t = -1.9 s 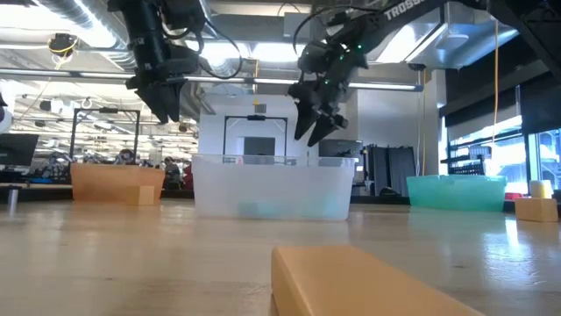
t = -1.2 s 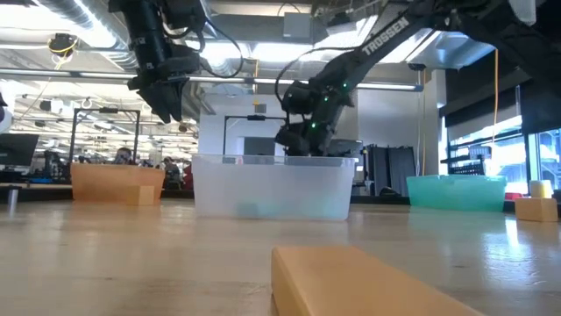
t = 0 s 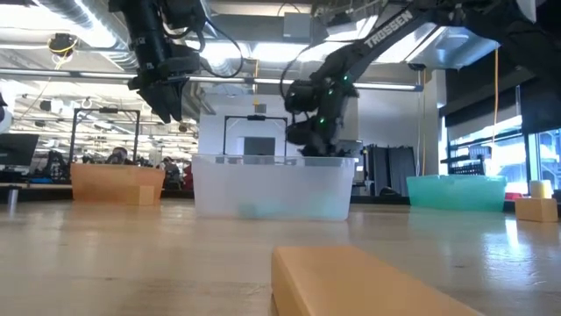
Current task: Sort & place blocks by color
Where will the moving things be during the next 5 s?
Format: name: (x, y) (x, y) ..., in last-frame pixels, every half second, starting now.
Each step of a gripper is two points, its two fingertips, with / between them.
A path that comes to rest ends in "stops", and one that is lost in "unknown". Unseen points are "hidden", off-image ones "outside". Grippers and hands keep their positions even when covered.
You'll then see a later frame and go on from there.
long orange block: hidden (370, 154) (423, 145) (451, 171) (461, 192) (464, 203) stops
small orange block: (140, 195) (140, 195) (140, 195) (140, 195) (140, 195) (140, 195) (140, 195) (141, 194) (147, 192) (153, 189) (192, 148)
robot's left gripper: (170, 121)/(179, 120) (170, 121)/(179, 120) (178, 119)/(185, 118) (195, 114)/(198, 109) (209, 102)/(208, 91) (185, 116)/(184, 108) (149, 137)/(164, 134) (136, 162)/(150, 165) (133, 185)/(145, 192) (139, 197)/(145, 202) (210, 151)/(214, 149)
robot's right gripper: (310, 187)/(316, 188) (373, 157)/(379, 155) (424, 140)/(431, 136) (457, 181)/(465, 178) (460, 193)/(471, 189) (446, 173)/(468, 169) (414, 115)/(436, 119) (404, 100)/(424, 107) (404, 99)/(423, 107) (404, 99)/(423, 107) (395, 91)/(404, 100)

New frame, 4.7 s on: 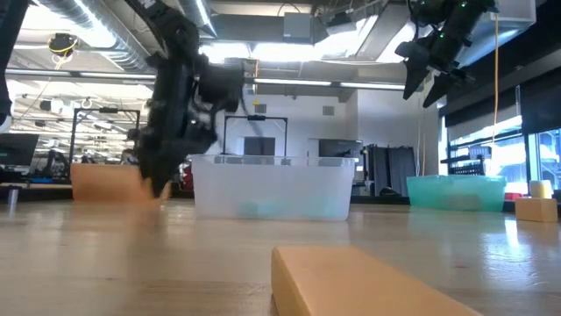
small orange block: (155, 188) (217, 122) (279, 56) (302, 30) (307, 28) (311, 26) (314, 26) (318, 36) (362, 92) (417, 148) (434, 176)
robot's left gripper: (151, 191)/(156, 195) (249, 118)/(251, 113) (290, 61)/(289, 49) (308, 38)/(306, 24) (315, 33)/(315, 19) (318, 30)/(319, 16) (313, 42)/(314, 26) (295, 74)/(298, 58) (273, 97)/(279, 86) (273, 97)/(278, 87) (277, 89)/(278, 77)
robot's right gripper: (404, 99)/(423, 107) (384, 71)/(380, 80) (356, 28)/(344, 30) (322, 31)/(310, 30) (313, 27)/(302, 23) (308, 35)/(301, 30) (307, 36)/(301, 30) (306, 43)/(302, 37) (351, 102)/(359, 101) (411, 160)/(424, 158) (422, 183)/(437, 182)

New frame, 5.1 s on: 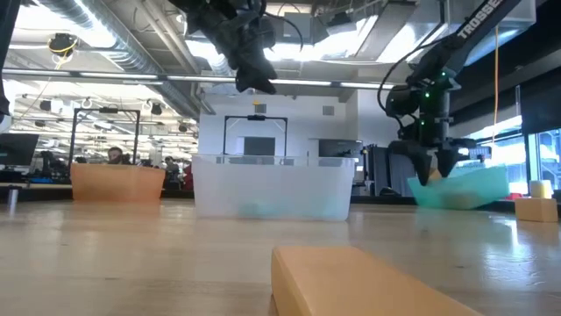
small orange block: (434, 177) (436, 194) (437, 200) stops
green block: hidden hidden hidden hidden hidden hidden hidden (269, 104) (257, 123) (242, 180) (232, 201)
robot's left gripper: (275, 91)/(276, 78) (268, 99)/(271, 90) (254, 150)/(268, 145) (255, 177)/(272, 174) (254, 187)/(271, 185) (254, 199)/(272, 196) (252, 199)/(263, 197) (259, 129)/(264, 123) (239, 121)/(242, 112) (230, 167)/(233, 161) (240, 142)/(245, 138)
robot's right gripper: (422, 184)/(439, 183) (411, 176)/(429, 176) (381, 110)/(397, 115) (376, 92)/(390, 98) (374, 91)/(388, 97) (371, 88)/(384, 95) (370, 88)/(383, 95) (366, 77)/(370, 87) (376, 33)/(364, 52) (381, 32)/(368, 53) (412, 64)/(417, 81)

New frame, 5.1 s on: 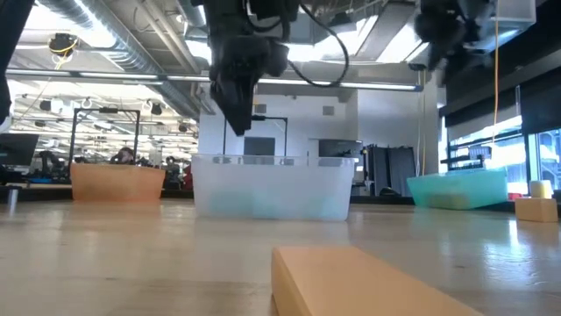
small orange block: (536, 210) (536, 210) (536, 210) (536, 210) (537, 210) (532, 210) (530, 209) (436, 184) (412, 146) (443, 147) (451, 158)
robot's left gripper: (241, 134)/(246, 129) (244, 109)/(248, 103) stops
robot's right gripper: (428, 71)/(439, 87) (515, 117)/(539, 122) (513, 149)/(536, 154) (523, 171)/(551, 171) (531, 199)/(553, 193) (518, 223)/(535, 217) (512, 219)/(521, 217) (422, 190)/(428, 191) (402, 148)/(408, 147) (436, 151)/(443, 148) (447, 162)/(457, 159)

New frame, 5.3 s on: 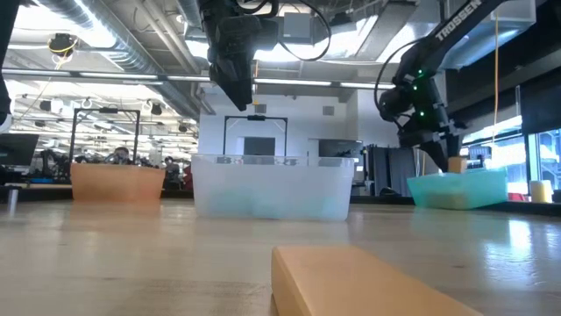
long orange block: (456, 201) (456, 201) (454, 201) (447, 202) (441, 202) stops
small orange block: (437, 200) (437, 200) (435, 200) (426, 200) (421, 200) stops
green plastic bin: (458, 190) (458, 190) (456, 190) (450, 193) stops
small orange block: (456, 165) (454, 173) (451, 200) (443, 202) (437, 202) stops
robot's left gripper: (244, 109)/(248, 103) (244, 109)/(248, 103) (244, 109)/(248, 103) (244, 109)/(248, 103) (212, 114)/(218, 109) (83, 71)/(98, 69) outside outside outside outside outside
robot's right gripper: (446, 171)/(455, 167) (443, 173)/(452, 169) (426, 175)/(440, 173) (425, 185)/(438, 183) (417, 164)/(429, 163) (389, 105)/(398, 111) (372, 76)/(376, 87) (372, 39)/(365, 57) stops

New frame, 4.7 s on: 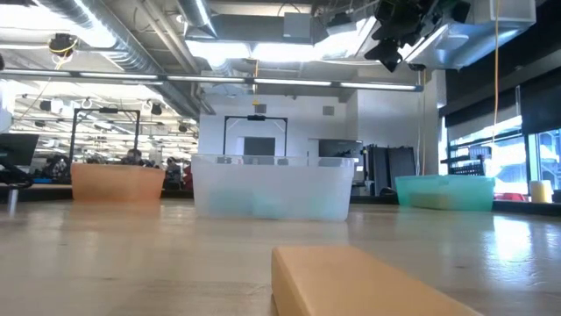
rectangular orange block: hidden hidden hidden hidden (220, 55) (234, 51) (251, 49) (264, 45) (279, 33) (282, 32) (286, 42)
robot's left gripper: outside outside outside (11, 115)/(29, 104) (187, 83)/(193, 67) (247, 49)/(250, 31) (254, 57)/(256, 39) (274, 44)/(274, 26) (287, 38)/(287, 20) (290, 36)/(290, 18) (266, 74)/(268, 53)
robot's right gripper: (372, 39)/(365, 57) (371, 39)/(365, 57) (371, 39)/(365, 57) (369, 58)/(363, 70) (361, 39)/(344, 42) (328, 32)/(310, 32) (293, 32)/(277, 28) (286, 32)/(270, 28) (287, 27)/(270, 23) (280, 31)/(274, 30) (284, 44)/(280, 43)

